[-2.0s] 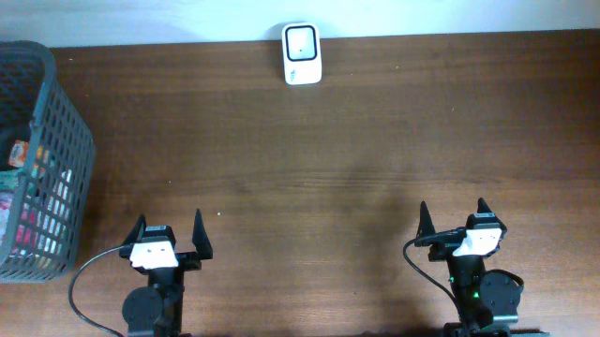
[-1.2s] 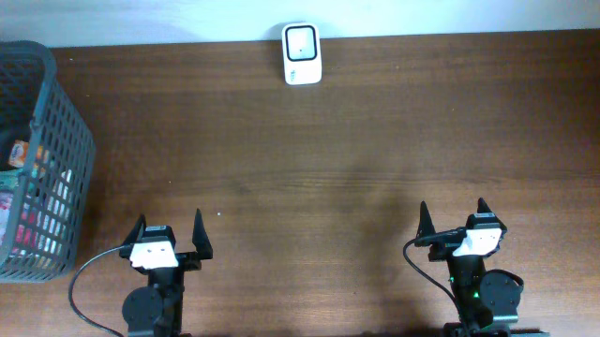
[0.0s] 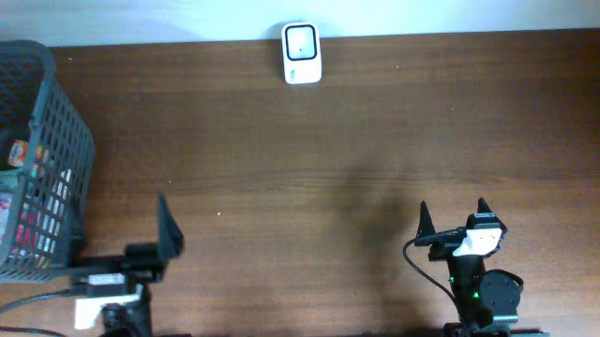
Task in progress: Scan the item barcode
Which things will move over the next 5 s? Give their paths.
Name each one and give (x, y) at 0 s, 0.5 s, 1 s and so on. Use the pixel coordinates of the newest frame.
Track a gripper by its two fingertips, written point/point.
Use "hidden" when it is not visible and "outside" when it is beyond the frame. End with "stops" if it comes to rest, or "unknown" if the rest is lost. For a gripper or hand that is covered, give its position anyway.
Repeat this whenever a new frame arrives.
red and purple pack: (13, 221) (13, 221) (13, 221) hidden hidden (290, 119) (325, 151) stops
robot's left gripper: (87, 198)/(164, 196) outside outside/(23, 185) outside (99, 2)/(99, 2) (318, 118)/(318, 118) (292, 85)/(330, 94) outside outside/(18, 159) (22, 198)/(29, 187) outside

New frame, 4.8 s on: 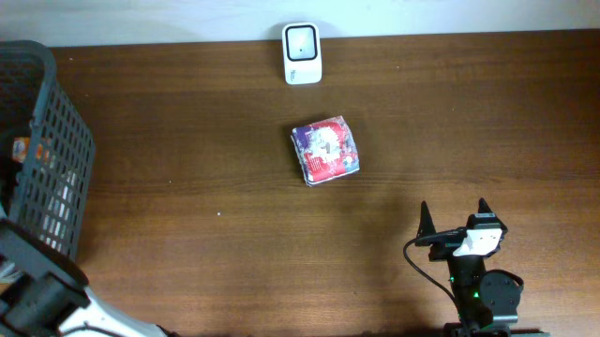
teal wipes packet: hidden hidden hidden (293, 148) (276, 156) stops
robot's left gripper: (20, 196)/(20, 195) (87, 83)/(87, 82) (268, 153)/(268, 153) (290, 157)/(290, 157) (247, 165)/(288, 172) outside/(29, 44) outside/(11, 140) (27, 167)/(42, 142) (29, 177)/(50, 145) (4, 155)/(5, 154) outside

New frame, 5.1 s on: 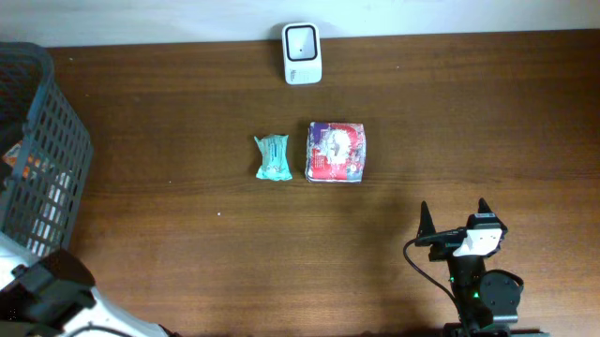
grey plastic basket: (37, 163) (41, 165) (42, 165) (46, 164) stops
small orange tissue pack: (22, 159) (31, 164) (35, 168) (42, 164) (47, 162) (48, 163) (49, 163) (50, 164) (51, 164) (126, 52) (203, 117)
white tube with gold cap: (52, 217) (66, 219) (69, 217) (76, 217) (80, 218) stops
robot's left gripper: outside (34, 215)/(34, 215) (46, 142)/(46, 142) (21, 204)/(21, 204) (47, 201)/(47, 201) (49, 207)/(52, 198) outside/(8, 135) (42, 181)/(56, 162) (38, 174)/(38, 174) (106, 50)/(106, 50) (216, 117)/(216, 117)

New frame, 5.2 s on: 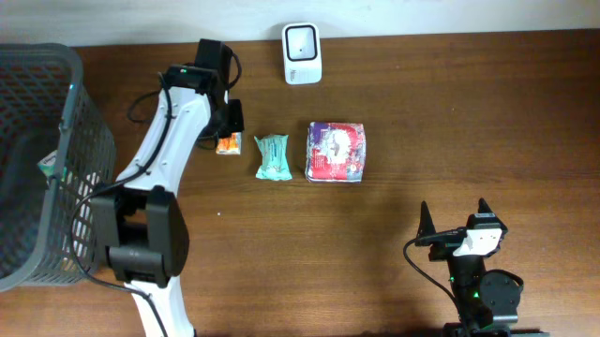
small orange tissue pack: (229, 139) (229, 148) (228, 155) stops
small green tissue pack: (54, 167) (54, 167) (54, 167) (54, 167) hidden (30, 103) (86, 72) (220, 95) (242, 123) (246, 129) (246, 129)
robot's left gripper: (223, 133)/(223, 133) (214, 139)/(231, 137) outside (12, 182)/(47, 150) (53, 180)/(65, 169) (34, 137)/(34, 137) (42, 67)/(42, 67) (231, 86)/(231, 86) (237, 129)/(242, 128) (97, 50)/(126, 37) outside/(9, 165)

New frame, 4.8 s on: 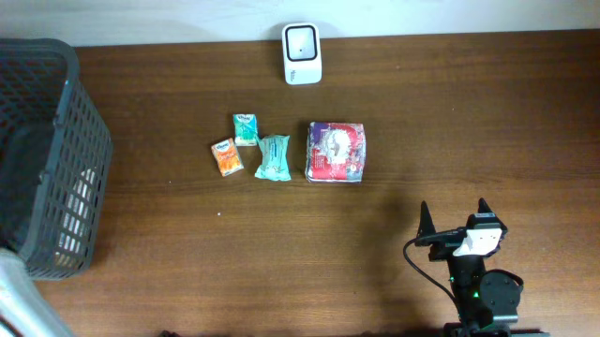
white tube with gold cap: (77, 214) (77, 214) (51, 205) (17, 192) hidden (190, 99) (198, 164) (205, 167) stops
robot's left gripper: outside (5, 232)/(44, 204) (61, 248)/(91, 224) (22, 205)/(26, 201) (2, 43)/(3, 41) (191, 122)/(196, 121) (183, 176)/(212, 175) (120, 83)/(180, 70) (121, 92)/(180, 79) stops
robot's right gripper: (425, 203)/(474, 200) (425, 203)/(474, 200) (425, 203)/(474, 200) (425, 203)/(474, 200) (425, 203)/(474, 200) (425, 203)/(474, 200) (425, 203)/(474, 200) (425, 203)/(474, 200) (412, 224)/(466, 192) (377, 118)/(411, 104) (355, 143)/(380, 153)

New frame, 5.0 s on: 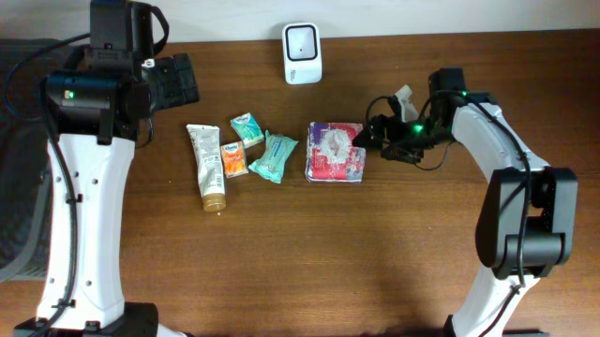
red and purple pack: (336, 152) (336, 152) (339, 152) (373, 156) (393, 156) (363, 152) (360, 152) (355, 152) (349, 152) (336, 95) (326, 49)
robot's right gripper: (355, 143)/(380, 153) (346, 151)/(379, 158) (336, 164)/(353, 166) (411, 146)/(412, 146) (336, 161)/(369, 151) (392, 140)/(419, 147) (390, 152)/(390, 152) (348, 150)/(366, 147) (378, 132)/(408, 136) (358, 152)/(358, 152) (314, 44)/(314, 44)

